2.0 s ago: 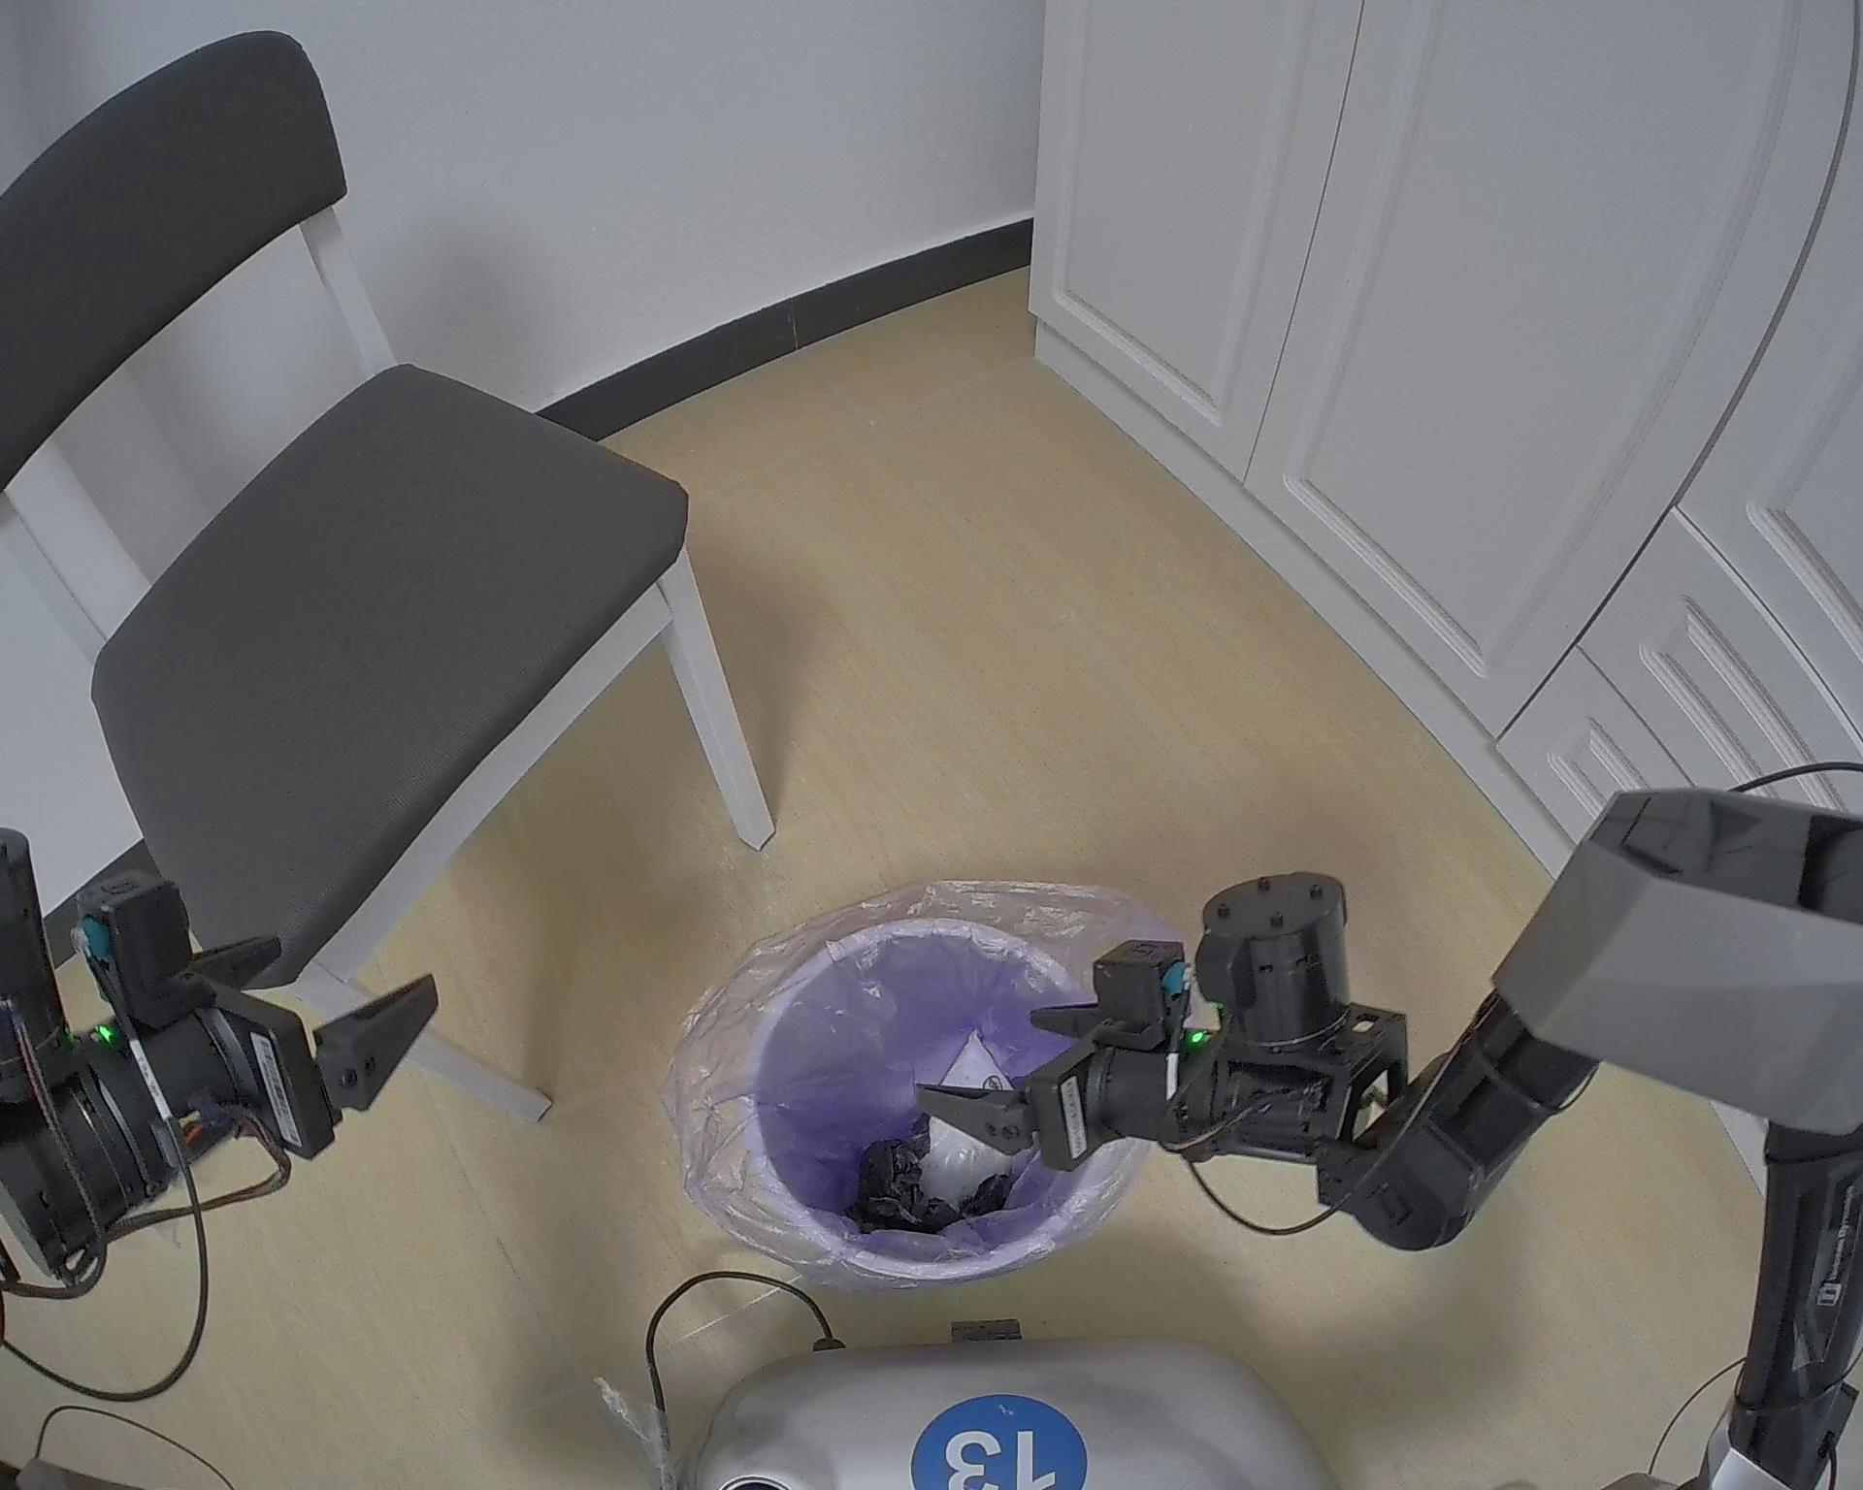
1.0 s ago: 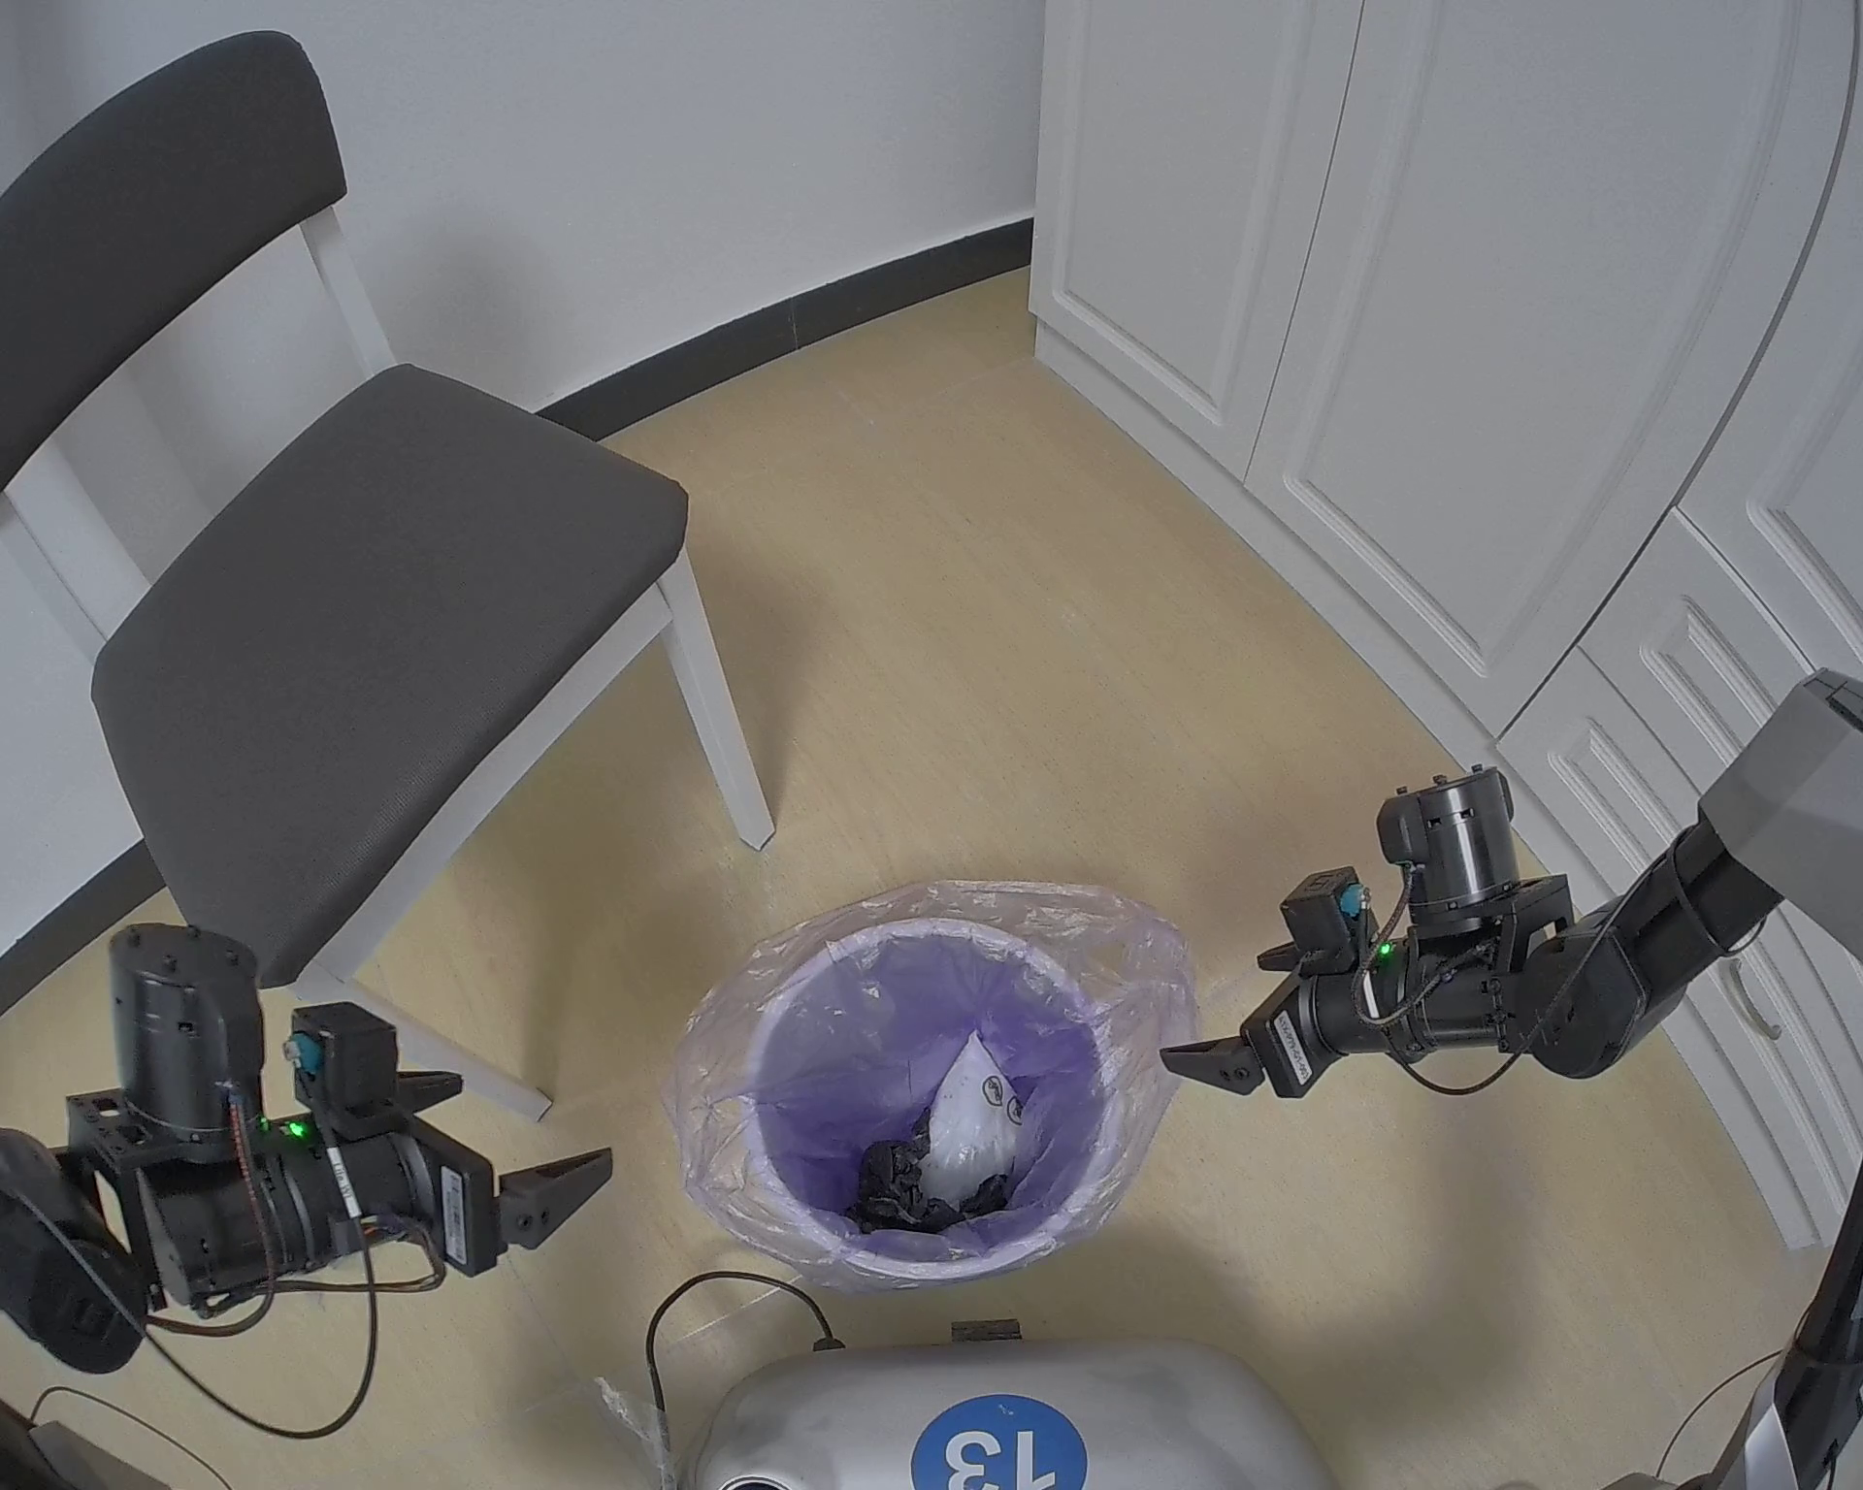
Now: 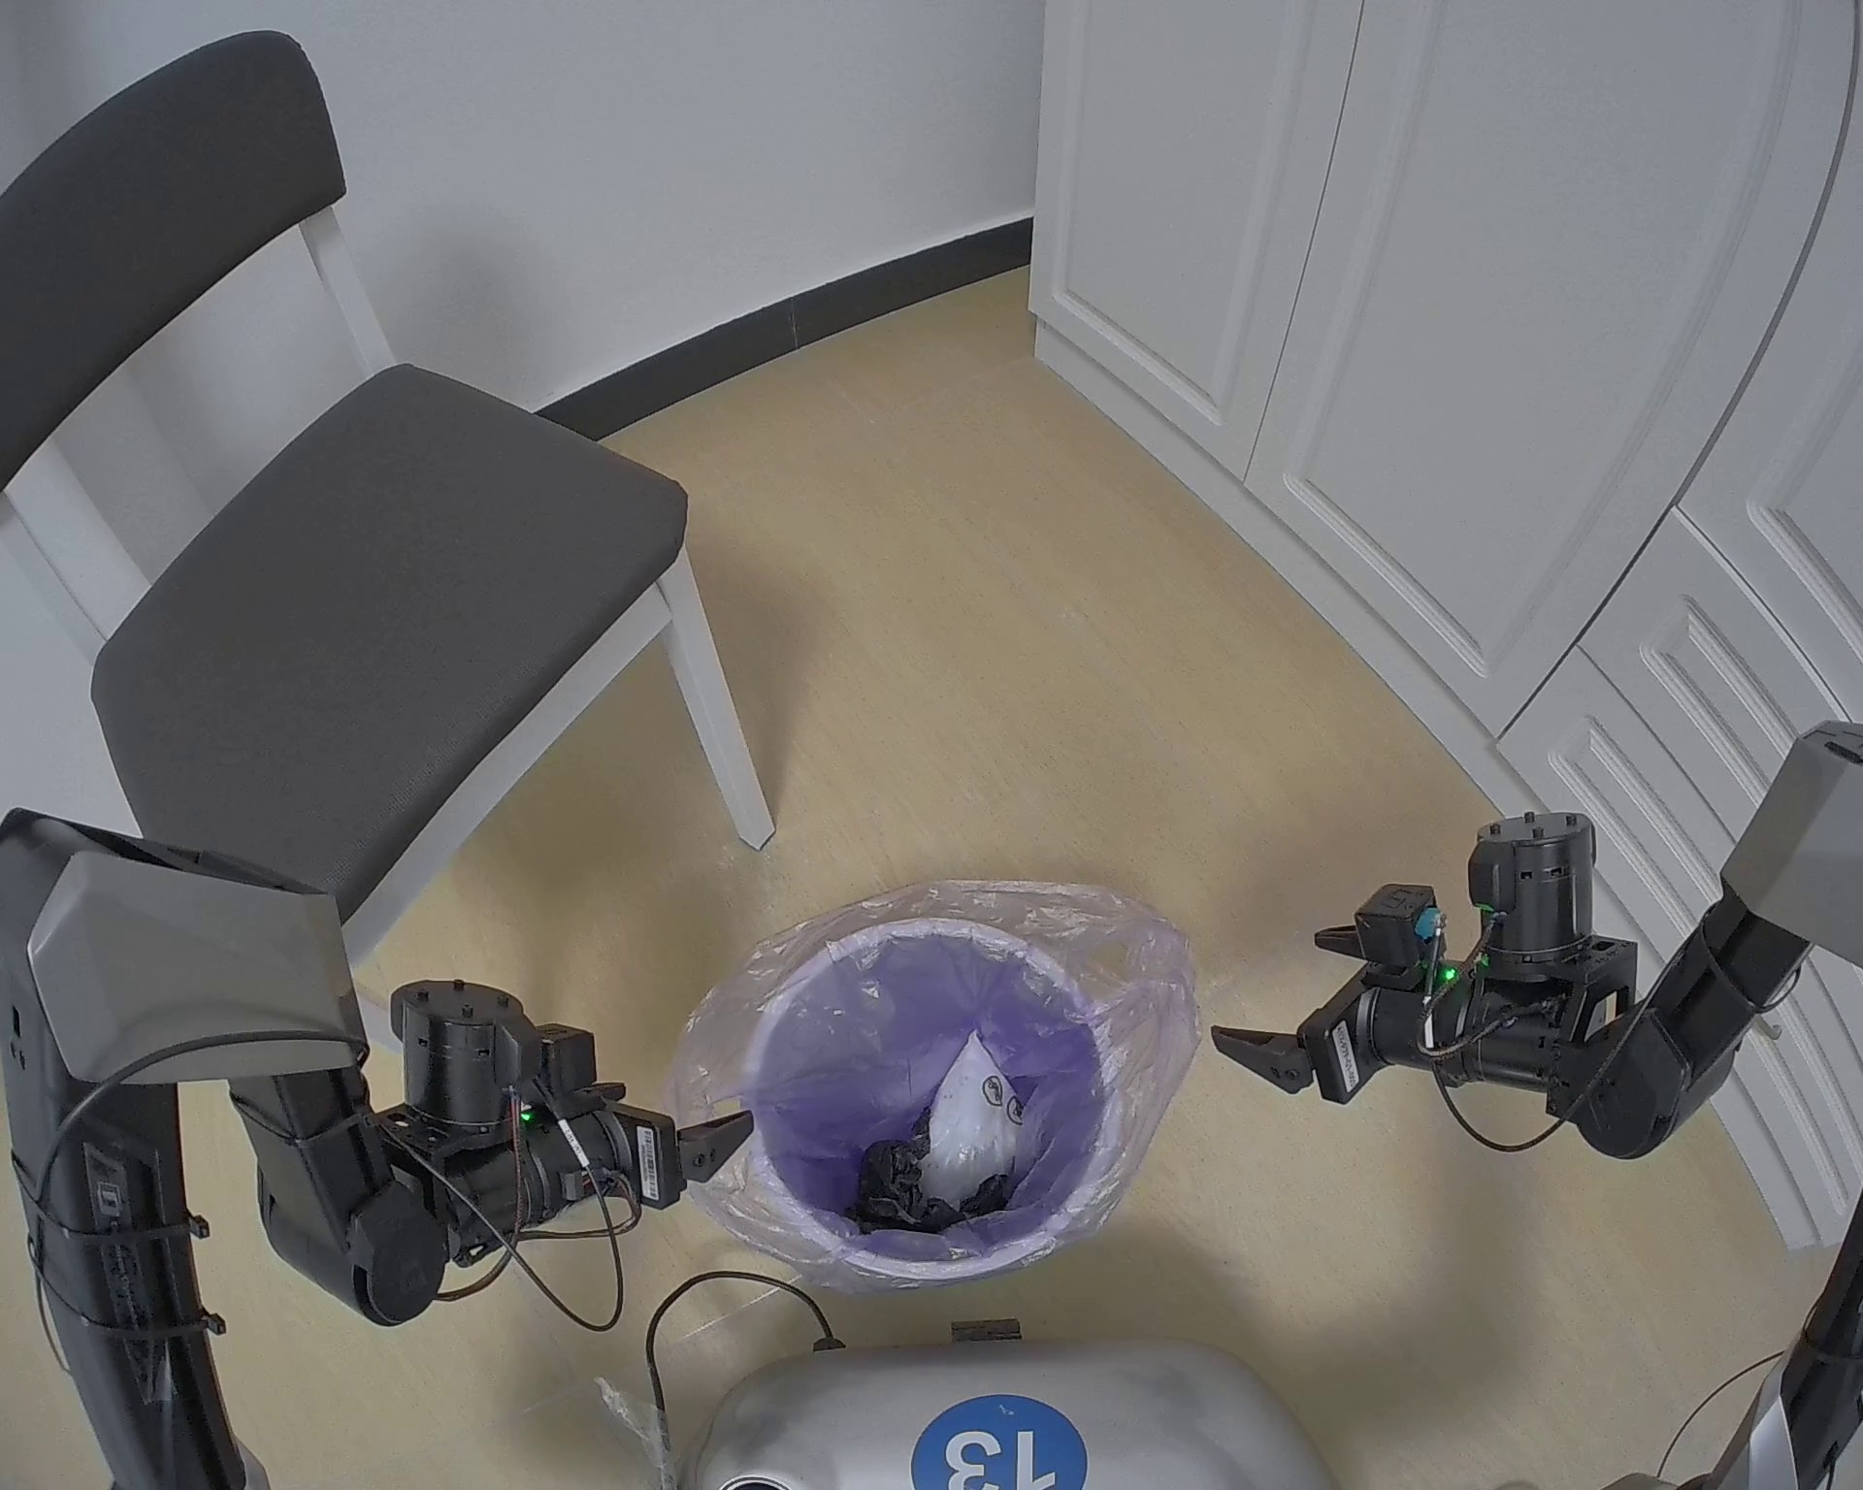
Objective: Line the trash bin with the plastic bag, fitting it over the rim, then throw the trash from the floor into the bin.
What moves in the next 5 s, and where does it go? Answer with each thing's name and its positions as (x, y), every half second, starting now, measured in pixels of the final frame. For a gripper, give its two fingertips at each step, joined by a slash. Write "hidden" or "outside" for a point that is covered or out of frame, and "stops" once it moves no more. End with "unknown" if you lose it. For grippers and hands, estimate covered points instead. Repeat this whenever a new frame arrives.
robot's left gripper: (632, 1096)/(752, 1126) (670, 1086)/(676, 1087) (697, 1082)/(702, 1083) (716, 1039)/(721, 1040) (714, 1038)/(720, 1039) (713, 1037)/(719, 1038) (712, 1041)/(717, 1042) (710, 1056)/(715, 1057) (710, 1054)/(716, 1055) (710, 1057)/(715, 1058) (705, 1069)/(711, 1070)
robot's right gripper: (1218, 1031)/(1318, 944) (1215, 1029)/(1315, 941) (1223, 1046)/(1311, 943) (1233, 1027)/(1294, 903) (1156, 1072)/(1199, 941) (1139, 1064)/(1167, 979) (1156, 1026)/(1158, 1020) (1157, 1095)/(1185, 1004) (1121, 1096)/(1157, 972) (1129, 1033)/(1131, 1027) (1164, 1075)/(1191, 986)

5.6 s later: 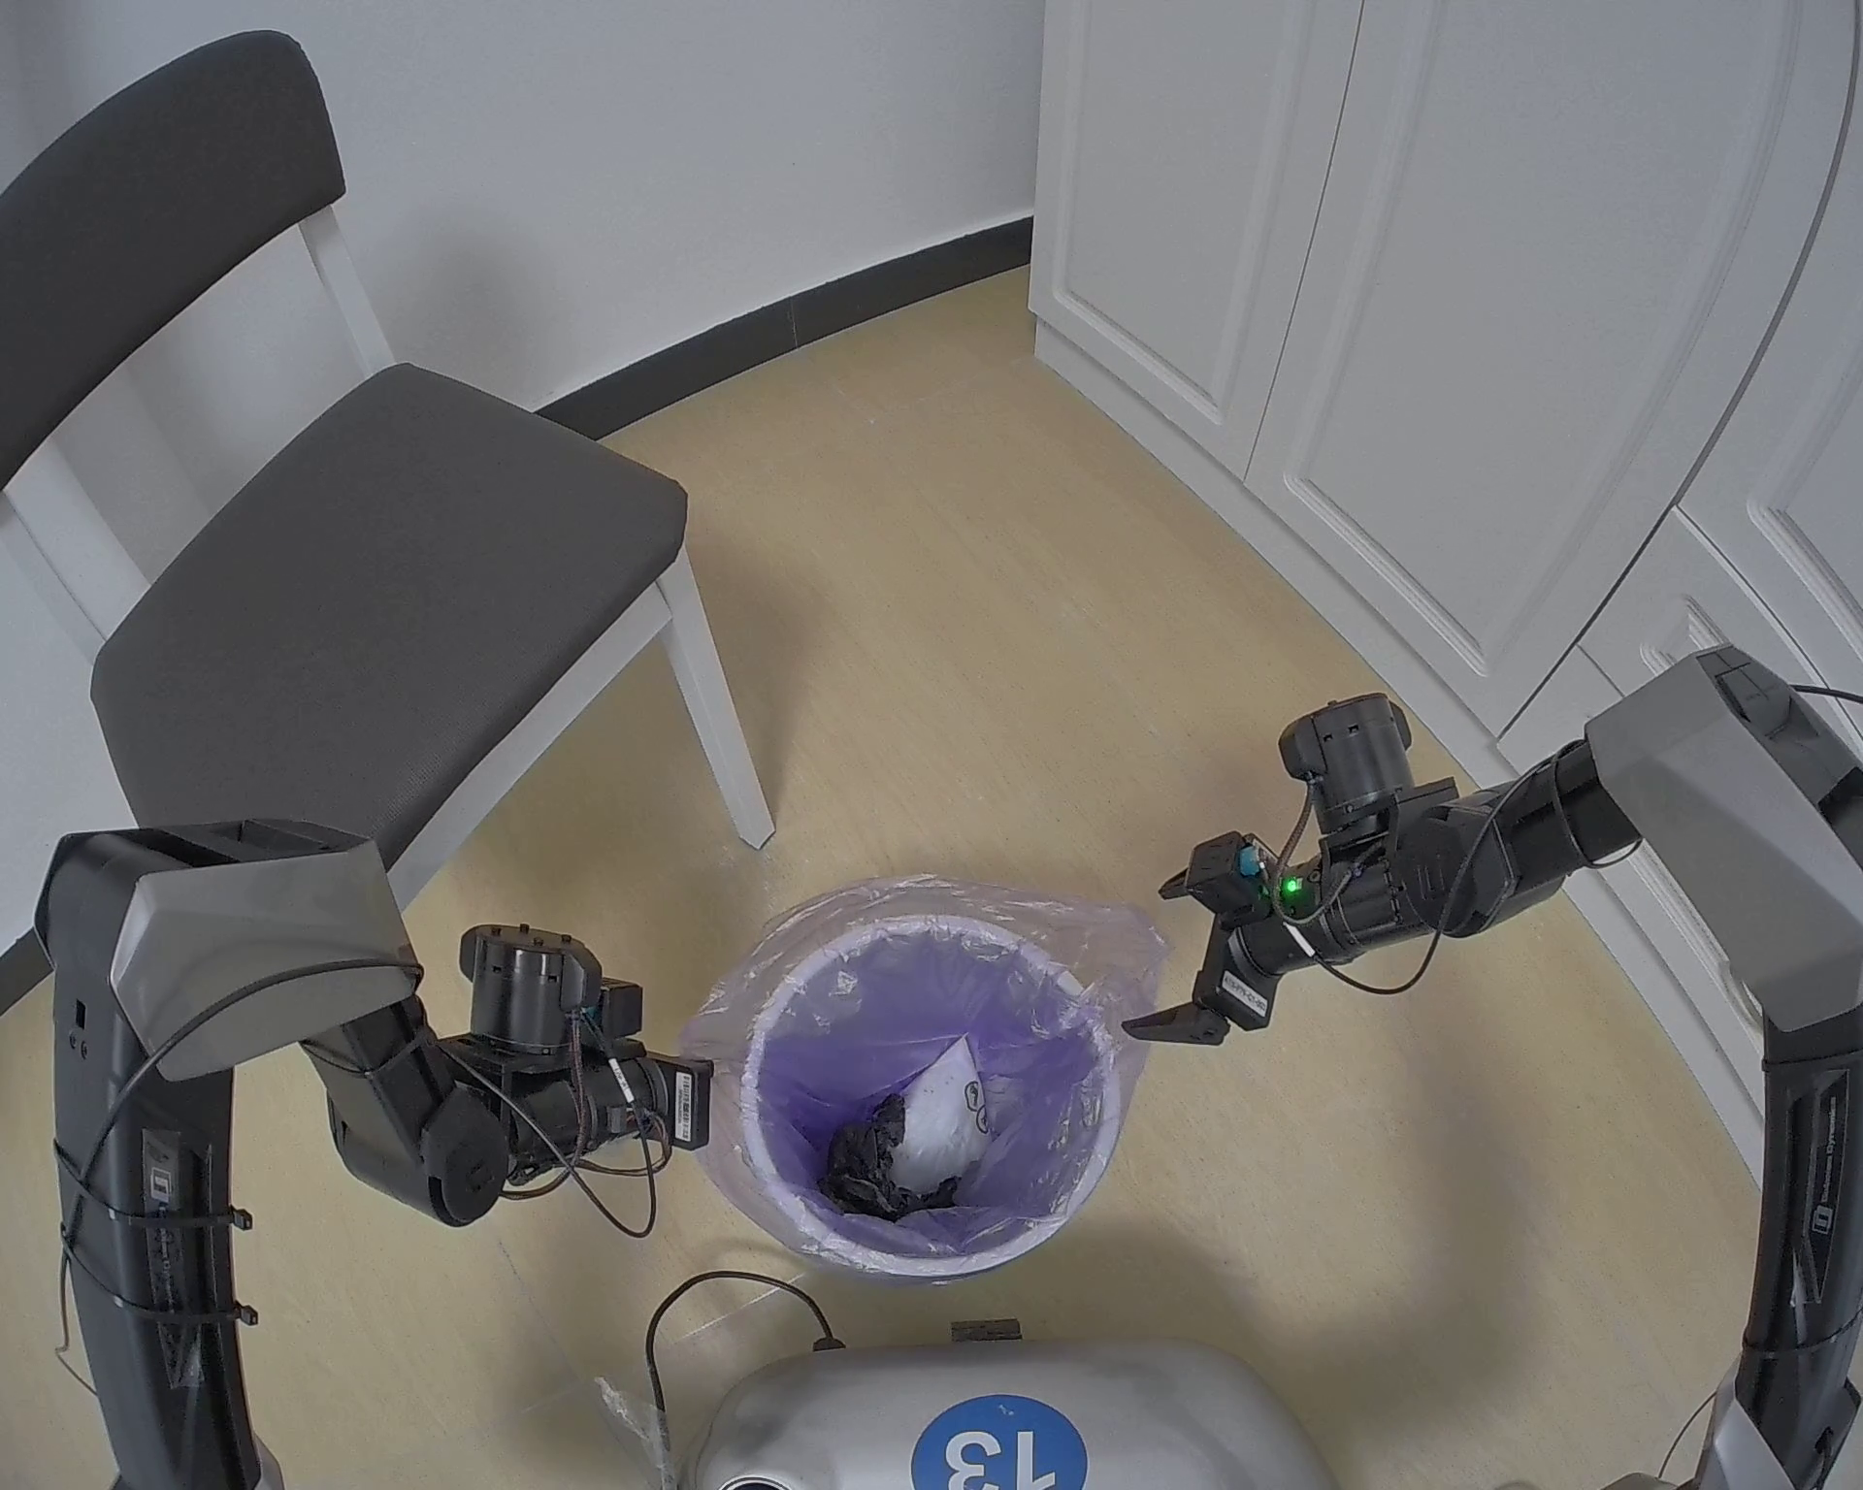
translucent purple plastic bag: (926, 1068) (926, 1062) (926, 1068) (929, 1080) (926, 1092) (917, 1098) (916, 1104) (914, 1109) (916, 1116) stops
robot's left gripper: (705, 1072)/(711, 1074) (703, 1066)/(708, 1067) (706, 1074)/(712, 1075) (699, 1068)/(704, 1069) (707, 1072)/(712, 1073) (711, 1086)/(717, 1088) (721, 1091)/(726, 1093) (722, 1100)/(727, 1102) (717, 1104)/(722, 1105) (657, 1095)/(766, 1136) (622, 1084)/(733, 1126)
robot's right gripper: (1124, 1018)/(1161, 892) (1100, 1008)/(1136, 896) (1120, 987)/(1142, 921) (1139, 974)/(1141, 969) (1122, 1002)/(1124, 998) (1082, 1025)/(1084, 1020) (1067, 1017)/(1069, 1012) (1066, 1041)/(1079, 1010) (1076, 1078)/(1119, 980) (1116, 1071)/(1159, 971) (1123, 1061)/(1167, 959)

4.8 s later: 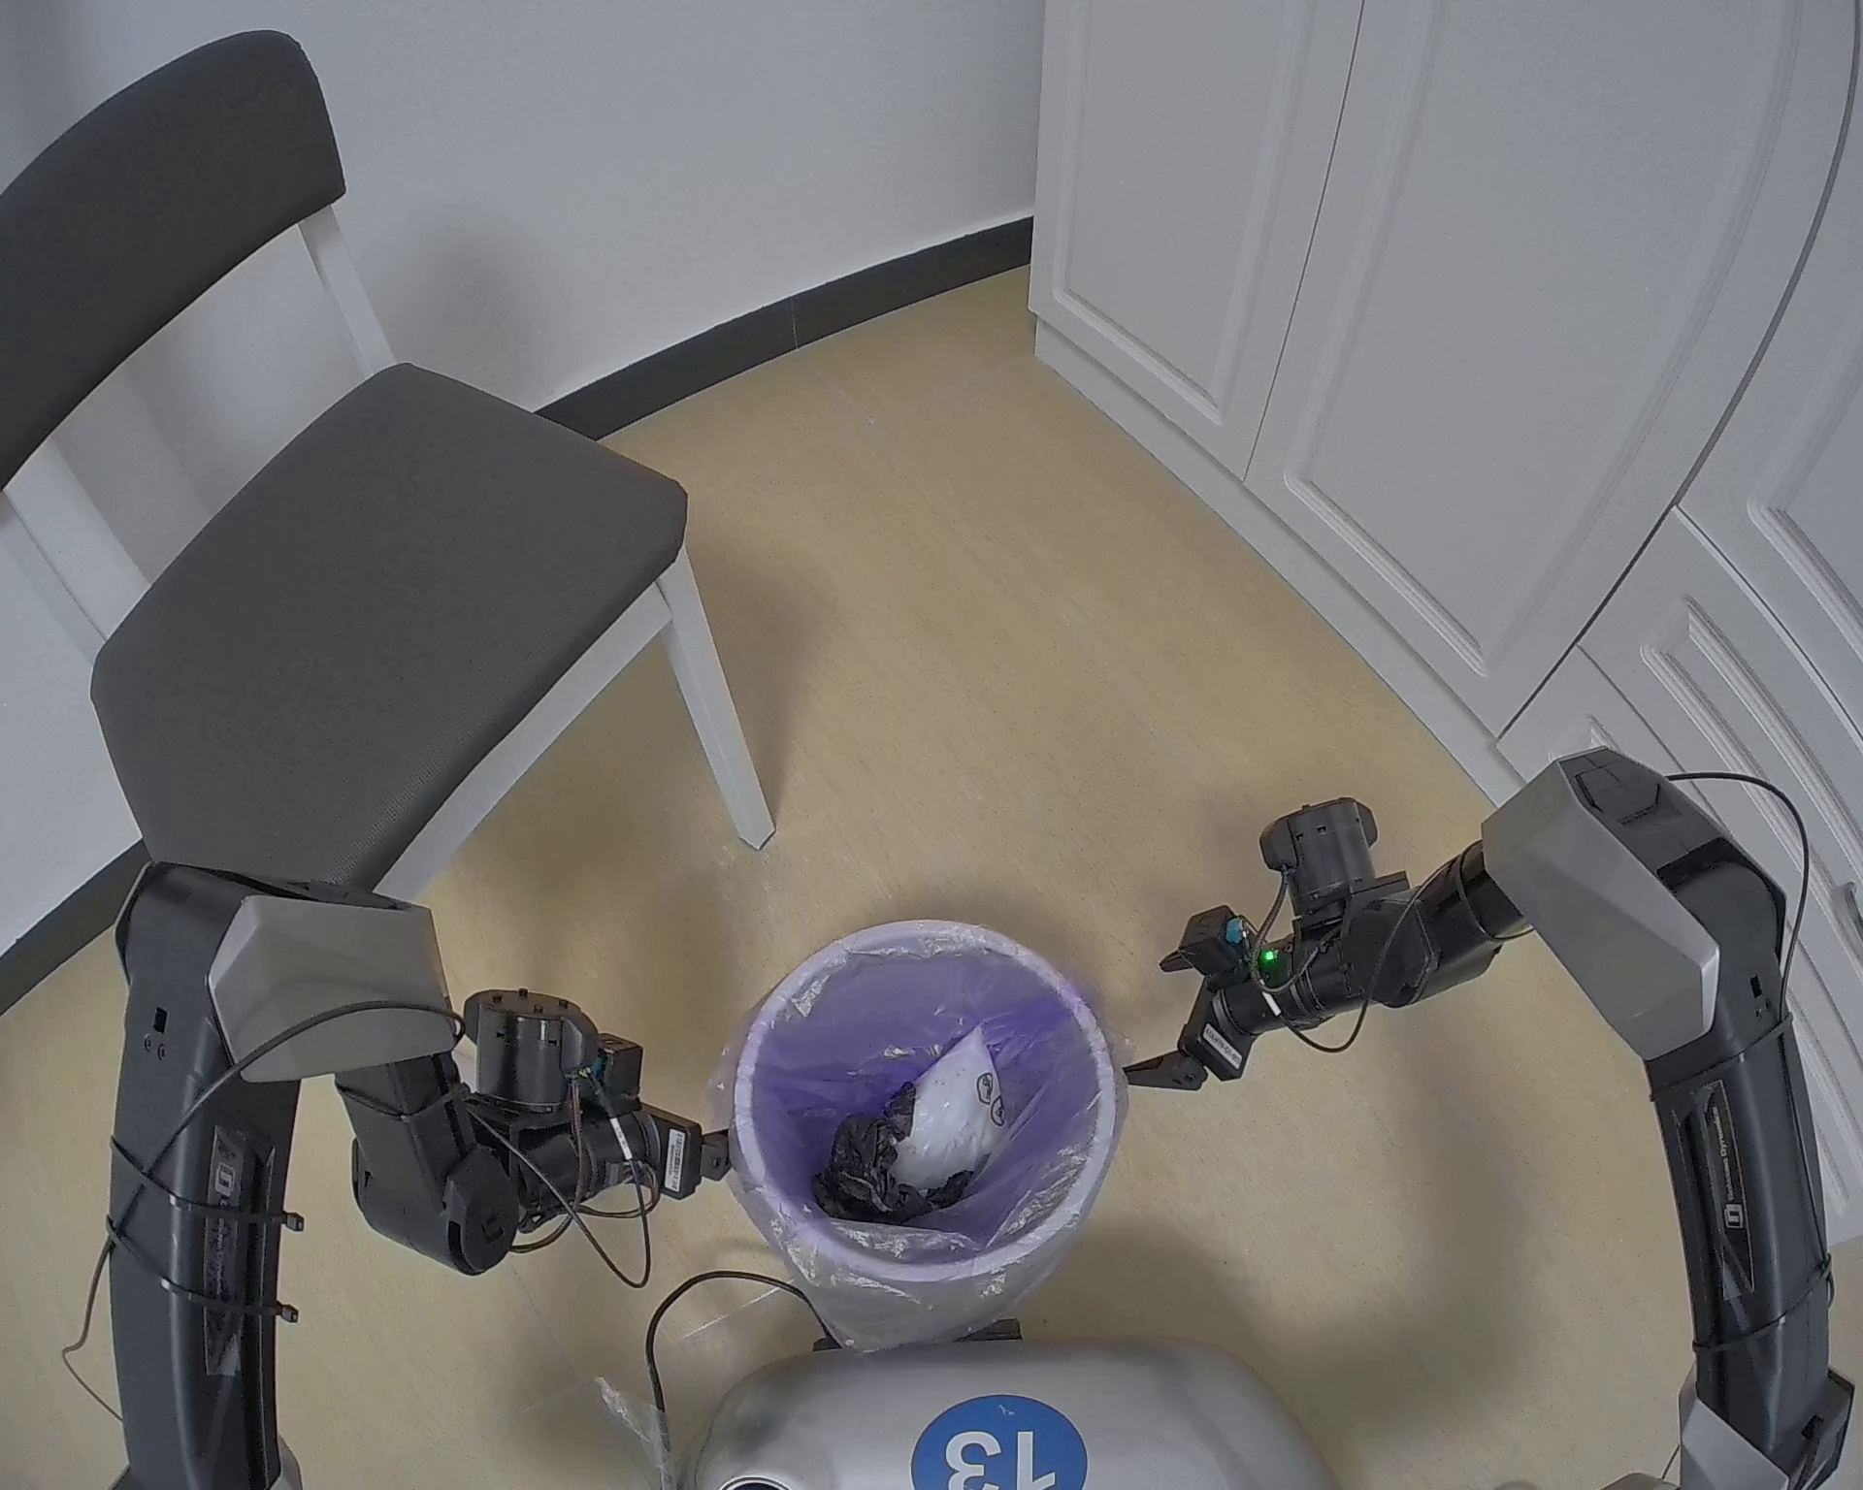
robot's left gripper: (637, 1094)/(746, 1137) (612, 1089)/(724, 1133) (605, 1087)/(720, 1134) (599, 1083)/(714, 1130) (568, 1099)/(688, 1153) (534, 1092)/(660, 1155) (450, 1036)/(596, 1103) (352, 907)/(516, 969) (259, 817)/(424, 884) outside/(99, 736) outside
robot's right gripper: (1122, 1066)/(1165, 965) (1102, 1040)/(1149, 939) (1081, 1046)/(1128, 949) (1117, 1046)/(1163, 943) (1187, 1006)/(1244, 898) (1241, 918)/(1334, 813) (1378, 947)/(1498, 914) (1470, 771)/(1590, 777) (1542, 505)/(1670, 520) outside outside

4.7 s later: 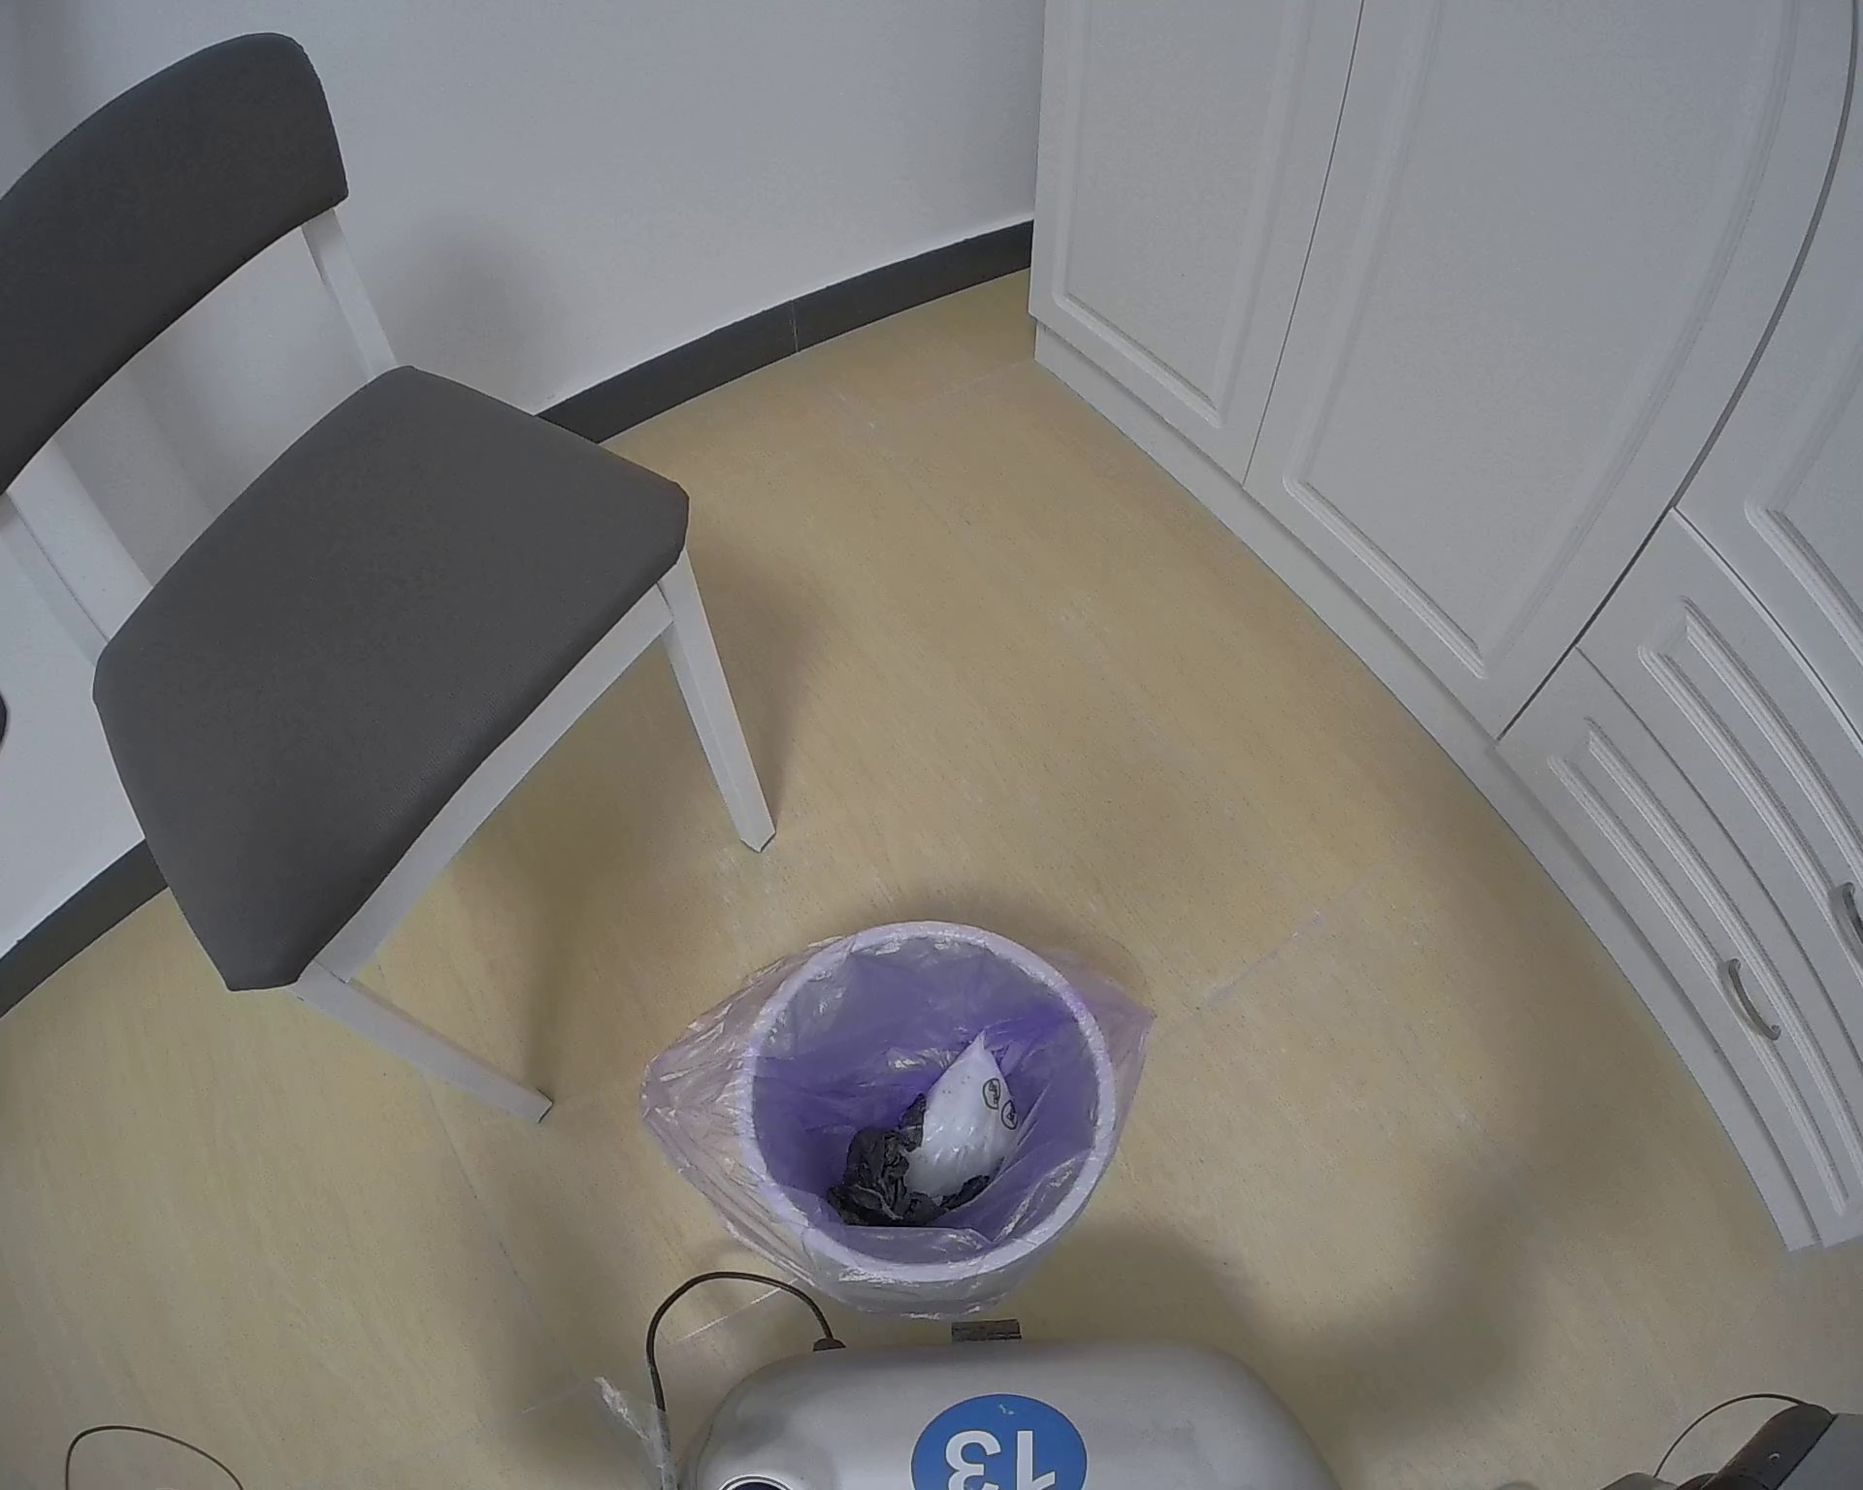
robot's left gripper: outside outside outside outside outside outside outside/(40, 1212) (64, 1231)/(182, 1278) (103, 1251)/(242, 1328) stops
robot's right gripper: outside outside outside outside outside outside outside outside outside outside (1766, 1290)/outside

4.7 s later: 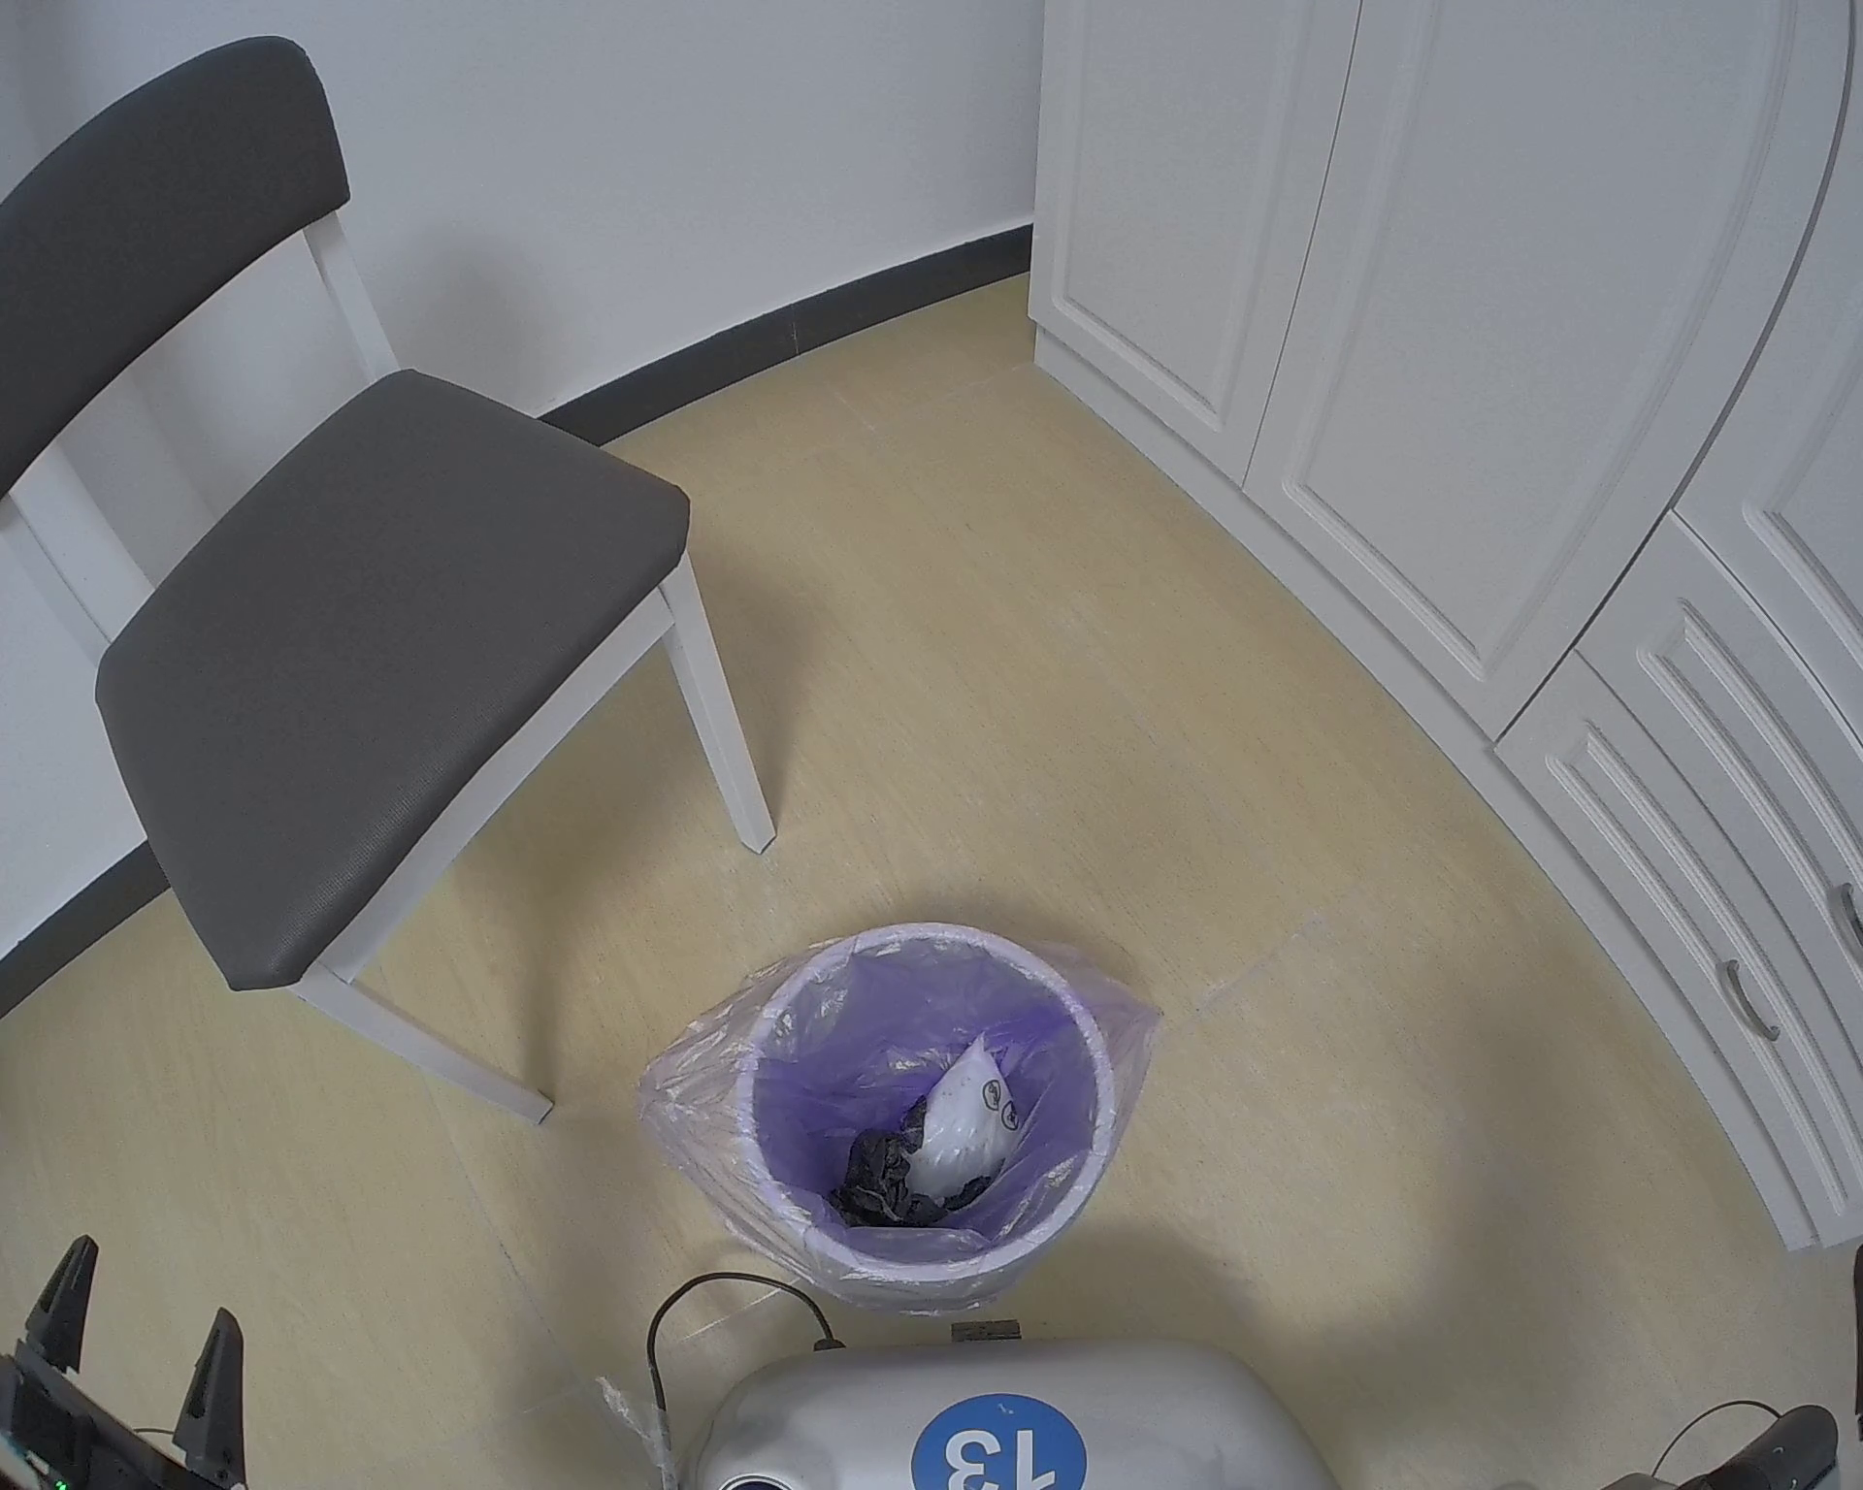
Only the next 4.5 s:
robot's right gripper: outside (1748, 1291)/(1851, 1180) (1753, 1260)/(1856, 1160) (1732, 1282)/(1861, 1151) (1698, 1330)/(1845, 1160) (1781, 1228)/(1855, 1170) (1755, 1252)/(1855, 1171) stops

